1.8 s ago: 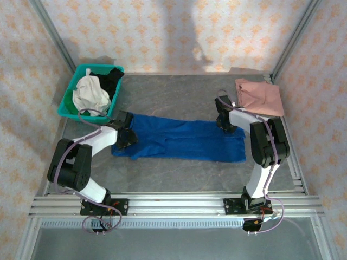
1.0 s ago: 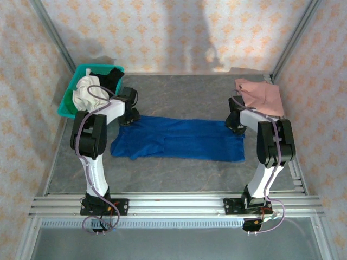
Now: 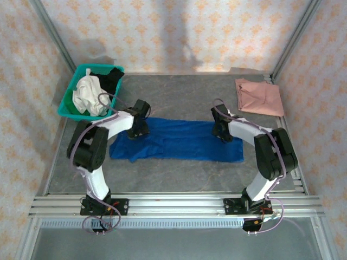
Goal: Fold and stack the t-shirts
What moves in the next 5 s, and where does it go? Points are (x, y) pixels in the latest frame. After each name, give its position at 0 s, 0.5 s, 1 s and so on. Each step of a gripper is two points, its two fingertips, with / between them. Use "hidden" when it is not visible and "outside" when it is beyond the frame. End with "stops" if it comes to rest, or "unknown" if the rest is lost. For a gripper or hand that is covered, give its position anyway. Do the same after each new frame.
blue t-shirt: (177, 140) (179, 135) (181, 131) (173, 131) (169, 131) (169, 131) (169, 131) (167, 134) stops
robot's left gripper: (111, 120)/(119, 123) (128, 91)/(136, 94) (143, 83)/(153, 85) (141, 75)/(157, 79) (113, 109)/(130, 114) (123, 148)/(134, 152) (133, 153)/(137, 155) (126, 158)/(127, 158) (119, 155)/(133, 157) (123, 155)/(129, 157) (126, 156)/(139, 159)
robot's right gripper: (216, 133)/(224, 136) (202, 155)/(212, 156) (195, 161)/(206, 160) (168, 171)/(178, 167) (188, 164)/(200, 162) (191, 178)/(202, 176) (192, 178)/(200, 176) (196, 178)/(198, 177) (189, 180)/(198, 178) (189, 182)/(197, 180) (185, 181)/(195, 179)

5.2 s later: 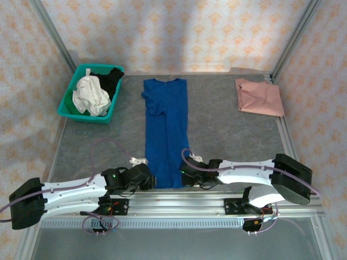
blue t-shirt: (167, 134) (167, 134) (167, 118) (166, 112) (166, 111) (166, 110) (166, 110) (165, 111) (165, 113) (168, 119) (168, 119)
robot's left gripper: (127, 156)/(137, 159) (133, 156)/(133, 156) (122, 125)/(122, 125) (122, 104)/(122, 104) (126, 106)/(126, 106) (116, 103)/(124, 104) (119, 118)/(126, 121) (121, 125)/(121, 125) (118, 129)/(118, 129) (112, 130)/(119, 132) (123, 124)/(125, 125)
robot's right gripper: (184, 183)/(193, 181) (189, 180)/(189, 180) (183, 138)/(183, 138) (183, 111)/(183, 111) (181, 109)/(182, 109) (184, 108)/(191, 107) (182, 139)/(190, 139) (178, 138)/(184, 138) (186, 142)/(186, 142) (190, 146)/(197, 145) (187, 127)/(195, 127)

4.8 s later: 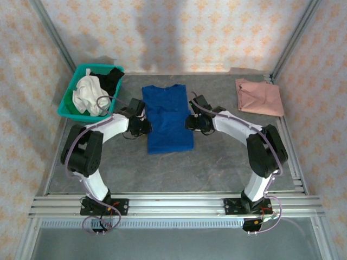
blue t-shirt: (168, 119) (168, 119) (165, 121) (162, 123) (159, 126) (157, 128) stops
robot's left gripper: (121, 121)/(125, 122) (124, 123)/(124, 123) (118, 125)/(118, 125) (116, 127)/(116, 127) (112, 128)/(112, 128) (104, 134)/(113, 135) (109, 119)/(115, 120) (110, 117)/(112, 118) (111, 117)/(111, 117) (107, 115)/(107, 115) (102, 119)/(102, 119)
robot's right gripper: (187, 127)/(195, 127) (187, 129)/(194, 129) (185, 128)/(189, 128) (182, 133)/(183, 133) (179, 132)/(179, 132) (179, 137)/(180, 137) (177, 126)/(184, 125) (175, 123)/(181, 123) (177, 124)/(177, 124) (176, 118)/(176, 118) (175, 122)/(175, 122)

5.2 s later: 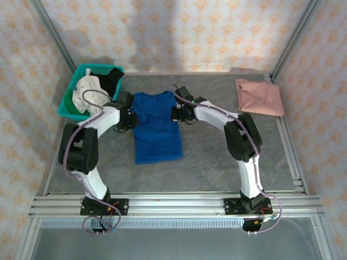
blue t-shirt: (157, 127) (157, 127) (156, 127) (156, 127) (156, 127) (157, 126) (153, 121) (152, 119) (153, 114) (159, 112) (159, 112)
robot's left gripper: (104, 118)/(104, 118) (98, 111)/(109, 114) (103, 138)/(115, 141) (104, 147)/(117, 148) (116, 145)/(116, 145) (110, 141)/(110, 141) (102, 129)/(102, 129) (90, 108)/(90, 108) (99, 91)/(99, 91) (100, 88)/(107, 88) (126, 88)/(130, 90)
robot's right gripper: (174, 118)/(174, 118) (179, 125)/(187, 124) (176, 153)/(185, 150) (176, 159)/(185, 156) (180, 156)/(180, 156) (182, 146)/(182, 146) (174, 127)/(174, 127) (168, 102)/(168, 102) (169, 96)/(169, 96) (178, 98)/(179, 98) (181, 102)/(185, 102)

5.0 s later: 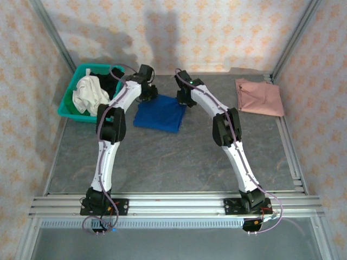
blue t-shirt: (159, 112) (168, 119) (170, 121) (171, 124) (168, 132) (170, 131) (181, 127) (203, 113) (242, 87) (252, 94) (254, 94)
robot's left gripper: (126, 89)/(130, 90) (133, 88)/(139, 90) (143, 87)/(150, 90) (120, 106)/(128, 110) (115, 108)/(123, 112) (116, 110)/(123, 114) (116, 111)/(123, 114) (113, 112)/(119, 114) (107, 110)/(114, 112) (106, 111)/(112, 113) (106, 113)/(112, 115)
robot's right gripper: (181, 103)/(185, 102) (191, 126)/(192, 126) (184, 111)/(194, 111) (182, 120)/(189, 119) (183, 127)/(192, 127) (180, 131)/(189, 132) (184, 130)/(185, 130) (210, 109)/(210, 109) (240, 78)/(240, 78) (258, 81)/(258, 81) (267, 78)/(267, 78)

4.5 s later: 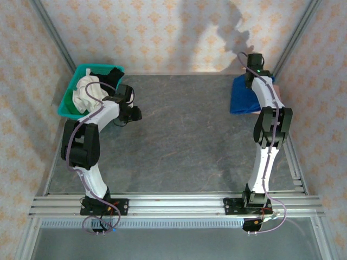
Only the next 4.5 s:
robot's left gripper: (106, 111)/(112, 113) (106, 113)/(112, 115) (107, 114)/(113, 116) (107, 114)/(113, 116) (108, 114)/(114, 117) (106, 112)/(113, 115) (81, 111)/(100, 111) (70, 128)/(89, 128) (77, 128)/(94, 128) (78, 126)/(96, 126)
robot's right gripper: (258, 81)/(258, 81) (267, 78)/(267, 78) (269, 90)/(272, 90) (270, 87)/(281, 88) (259, 99)/(267, 102) (260, 92)/(269, 97) (257, 94)/(271, 101) (231, 118)/(250, 120) (233, 120)/(252, 122) (236, 119)/(255, 122)

